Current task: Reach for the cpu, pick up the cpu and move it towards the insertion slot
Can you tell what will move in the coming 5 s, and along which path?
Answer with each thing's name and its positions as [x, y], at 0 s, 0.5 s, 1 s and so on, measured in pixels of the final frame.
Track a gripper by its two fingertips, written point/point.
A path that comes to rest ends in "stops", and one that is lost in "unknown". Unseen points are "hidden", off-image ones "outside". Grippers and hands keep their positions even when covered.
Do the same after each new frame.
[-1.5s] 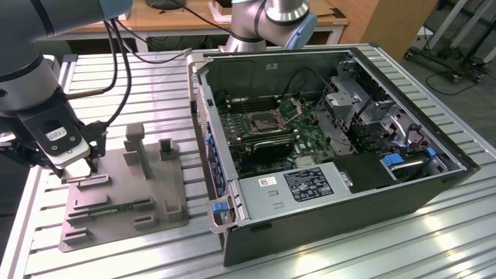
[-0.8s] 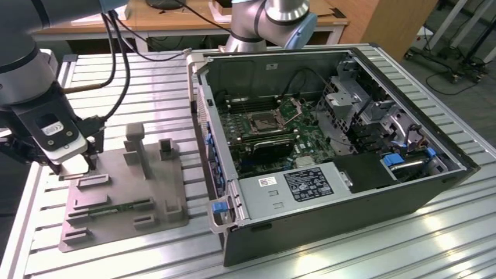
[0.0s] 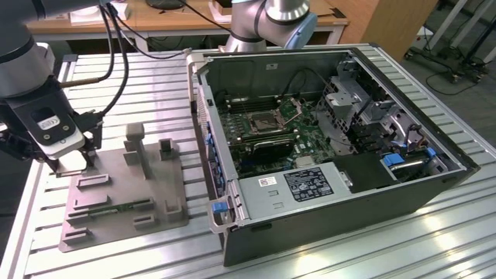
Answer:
square silver CPU: [71, 164] [70, 162] [68, 160] [67, 159] [67, 159] [66, 156] [64, 153] [61, 149] [58, 145] [56, 141] [53, 136]
gripper: [112, 191]/[85, 196] [111, 189]/[83, 194] [111, 187]/[82, 192] [110, 187]/[82, 192] [110, 187]/[82, 191] [110, 185]/[81, 190] [109, 183]/[80, 188] [108, 181]/[78, 186] [106, 177]/[76, 182] [103, 172]/[73, 177] [102, 169]/[71, 174]

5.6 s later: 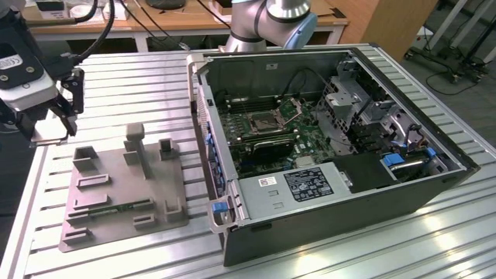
square silver CPU: [49, 131] [46, 127] [43, 122] [41, 120] [40, 119] [41, 118] [43, 117] [44, 117] [45, 116] [45, 113] [43, 109]
gripper: [100, 165]/[68, 170] [99, 162]/[66, 166] [97, 158]/[64, 163] [96, 155]/[62, 160] [96, 155]/[62, 160] [96, 155]/[62, 160] [97, 155]/[64, 160] [101, 155]/[68, 159] [101, 153]/[68, 158] [101, 151]/[67, 156] [100, 147]/[66, 152]

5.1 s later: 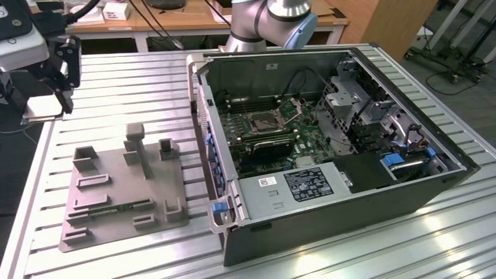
square silver CPU: [43, 108] [39, 102] [36, 98] [33, 94] [36, 94] [40, 93] [43, 93] [49, 92] [55, 92] [60, 91] [65, 91]
gripper: [100, 146]/[65, 151] [98, 142]/[63, 146] [96, 139]/[61, 143] [95, 136]/[59, 140] [95, 135]/[59, 140] [98, 135]/[62, 140] [103, 135]/[68, 139] [109, 134]/[74, 138] [113, 133]/[79, 138] [117, 133]/[83, 137] [121, 133]/[87, 137]

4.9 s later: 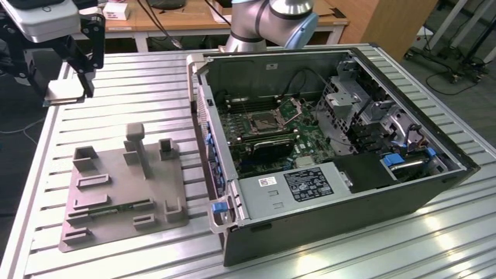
square silver CPU: [64, 91] [70, 91] [76, 90] [81, 90] [87, 89] [92, 89] [98, 88] [104, 88] [109, 87] [114, 87] [119, 87]
gripper: [120, 133]/[86, 137] [125, 132]/[91, 136] [130, 131]/[97, 136] [135, 131]/[102, 135] [140, 130]/[107, 135] [144, 130]/[112, 134] [149, 130]/[116, 134] [153, 129]/[121, 133] [158, 129]/[126, 133] [162, 128]/[131, 132] [166, 128]/[135, 132]

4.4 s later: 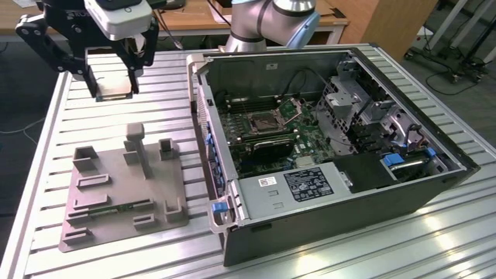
square silver CPU: [113, 87] [118, 87] [123, 86] [128, 86] [134, 85] [139, 85] [143, 85] [147, 84] [149, 84] stops
gripper: [161, 128]/[130, 132] [165, 128]/[134, 132] [170, 127]/[139, 131] [174, 127]/[143, 131] [178, 127]/[148, 130] [183, 126]/[153, 130] [187, 126]/[157, 129] [190, 125]/[160, 129] stops

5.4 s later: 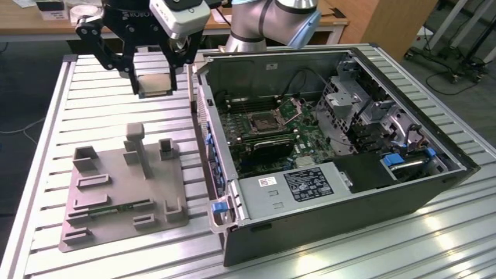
square silver CPU: [154, 84] [159, 84] [164, 83] [169, 83] [173, 83] [176, 83] [177, 82] [179, 82] [182, 82] [186, 82] [191, 81]
gripper: [196, 125]/[166, 128] [200, 124]/[171, 128] [204, 124]/[175, 128] [209, 123]/[180, 127] [213, 123]/[185, 127] [216, 123]/[188, 126] [217, 123]/[188, 126] [217, 122]/[189, 126] [219, 122]/[192, 126] [223, 122]/[195, 125] [227, 121]/[199, 125]

